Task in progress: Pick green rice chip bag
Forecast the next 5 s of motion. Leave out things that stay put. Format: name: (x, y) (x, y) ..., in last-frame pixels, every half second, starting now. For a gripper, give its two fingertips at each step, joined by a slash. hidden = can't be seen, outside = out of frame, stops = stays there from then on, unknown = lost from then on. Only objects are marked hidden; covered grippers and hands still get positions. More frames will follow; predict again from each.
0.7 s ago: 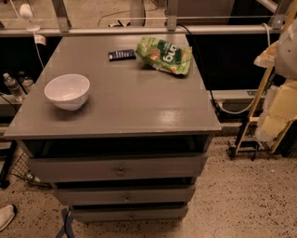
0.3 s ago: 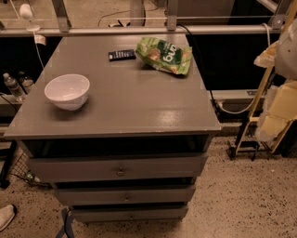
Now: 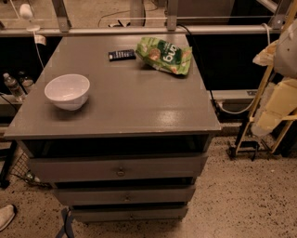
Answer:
robot gripper: (257, 133)/(254, 61) (234, 104)/(232, 50) (213, 86)/(215, 43) (211, 82)/(215, 39) (201, 77)/(209, 35) (187, 73)/(199, 34) (173, 71)/(189, 37) (168, 71)/(184, 39) (162, 69)/(177, 41) (161, 65)/(174, 43) (165, 59)/(174, 42)

